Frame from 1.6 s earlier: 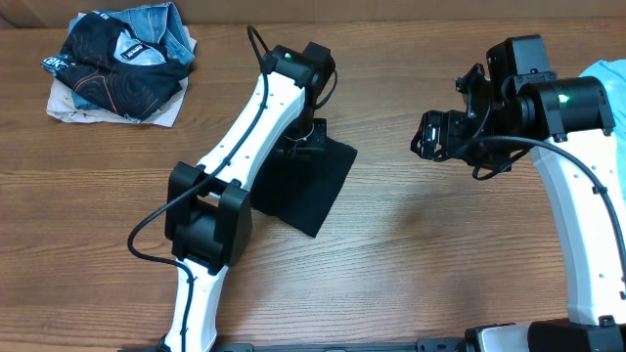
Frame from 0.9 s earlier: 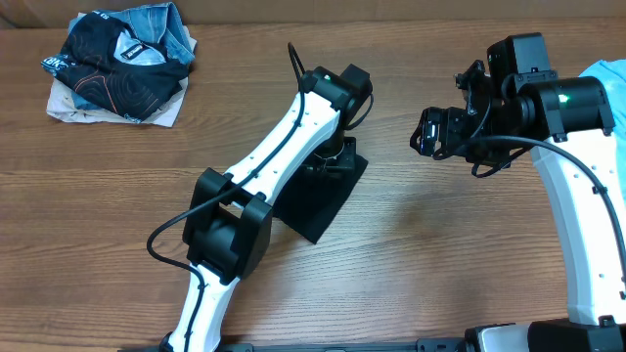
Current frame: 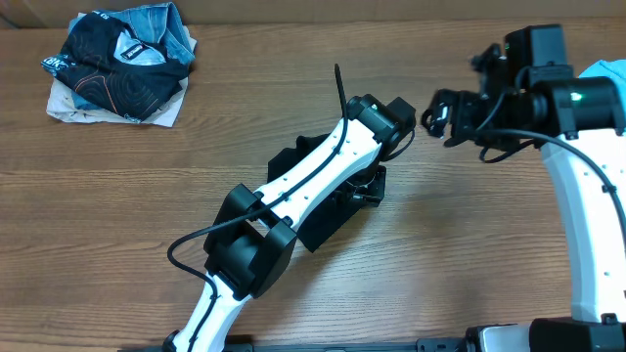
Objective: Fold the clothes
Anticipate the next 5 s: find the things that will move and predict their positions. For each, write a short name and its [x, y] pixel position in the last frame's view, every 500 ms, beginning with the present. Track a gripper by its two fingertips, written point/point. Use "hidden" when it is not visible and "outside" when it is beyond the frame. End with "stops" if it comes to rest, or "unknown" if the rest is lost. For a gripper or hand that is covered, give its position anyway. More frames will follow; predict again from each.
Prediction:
black folded garment with white tag: [321, 190] [321, 190] [321, 190] [321, 190] [321, 190] [321, 190] [321, 190] [321, 190] [322, 190] [337, 187] [354, 186]
robot's left gripper: [335, 200]/[360, 203] [332, 201]/[368, 207] [360, 226]/[397, 239] [292, 145]/[343, 142] [214, 131]/[261, 114] [223, 162]/[271, 153] [193, 159]/[241, 148] stops
robot's right gripper: [425, 124]/[473, 133] [499, 105]/[544, 129] [527, 101]/[571, 130] [522, 102]/[564, 130] [408, 135]/[454, 141] [364, 155]/[401, 157] [327, 177]/[366, 168] [316, 184]/[354, 174] [347, 172]/[362, 168] [393, 171]/[403, 170] [425, 179]/[445, 179]

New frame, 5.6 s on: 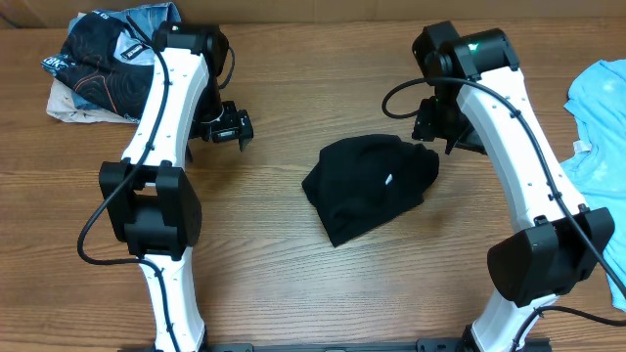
black folded garment with white tag: [370, 186] [370, 186] [370, 186] [370, 186] [370, 186] [365, 197] [360, 203] stops
robot's right gripper: [433, 143]/[480, 152] [359, 177]/[401, 172] [331, 217]/[368, 201] [333, 211]/[358, 200] [349, 214]/[350, 214] [333, 243]/[333, 243] [326, 256]/[327, 255] [332, 254]/[359, 247] [360, 182]/[400, 191] [374, 212]/[400, 221] [402, 234]/[411, 237]

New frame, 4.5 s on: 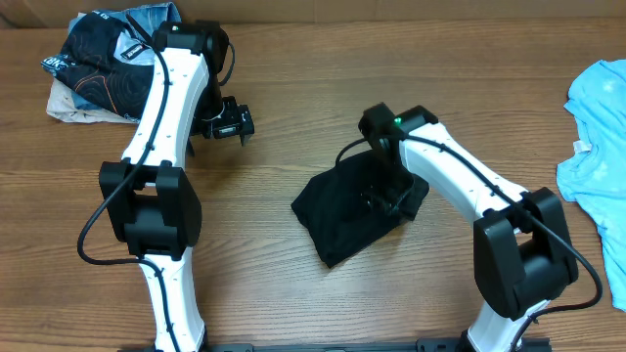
black folded garment with white tag: [358, 206] [357, 206] [356, 206] [356, 206] [356, 206] [357, 218] [358, 226] [358, 226] [358, 226] [359, 226] [366, 230]
robot's right gripper: [374, 212]/[400, 221] [402, 234]/[411, 237] [408, 241]/[410, 242] [350, 215]/[387, 211] [350, 240]/[362, 236] [372, 260]/[372, 260] [378, 282]/[399, 281] [379, 211]/[410, 219] [405, 184]/[437, 198] [412, 212]/[424, 218] [439, 247]/[439, 247]

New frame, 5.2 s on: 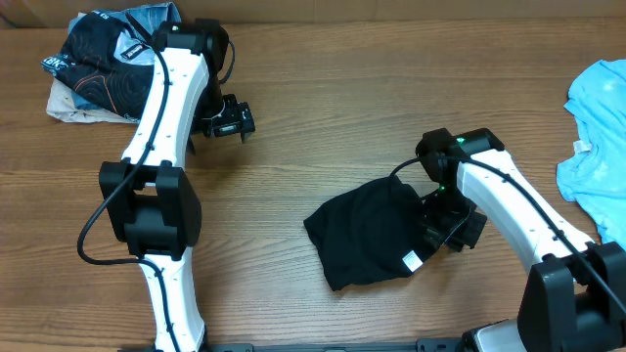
black folded garment with white tag: [370, 233] [370, 233] [370, 233] [362, 244] [355, 255] [354, 258] [353, 259] [353, 259] [350, 256] [348, 242] [351, 203]
robot's right gripper: [437, 250]/[449, 254] [382, 250]/[415, 255] [339, 270]/[377, 261] [332, 279]/[336, 278] [323, 311]/[347, 308] [351, 244]/[378, 247] [391, 249]/[392, 249] [381, 279]/[381, 279] [360, 269]/[360, 269] [363, 239]/[365, 239] [358, 191]/[362, 191]

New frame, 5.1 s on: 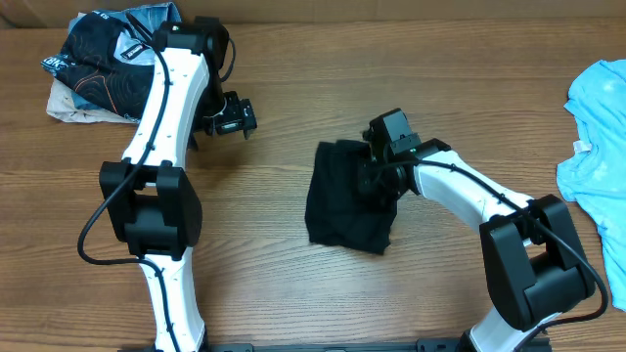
black folded garment with white tag: [352, 195] [352, 195] [352, 195] [352, 195] [347, 192] [334, 186] [321, 180] stops
robot's right gripper: [356, 181]/[361, 181] [359, 123]/[370, 123] [418, 164]/[418, 164] [405, 210]/[405, 210] [385, 211]/[385, 211] [358, 175]/[358, 175] [360, 148]/[365, 150] [375, 161]/[418, 166] [366, 189]/[389, 191] [358, 182]/[384, 185] [362, 187]/[366, 188]

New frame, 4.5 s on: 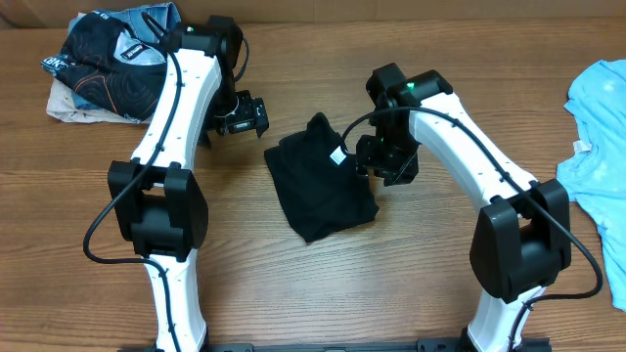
black folded garment with white tag: [321, 180] [325, 180] [329, 181] [335, 182] [344, 187] [344, 188] [344, 188] [347, 189] [356, 193] stops
robot's right gripper: [358, 182]/[384, 185] [362, 187]/[366, 188] [376, 183]/[376, 183] [375, 184]/[378, 184] [384, 186]/[433, 181] [360, 199]/[393, 200] [354, 211]/[385, 215] [392, 212]/[392, 212] [412, 207]/[424, 208] [412, 182]/[421, 183] [422, 184]/[433, 187]

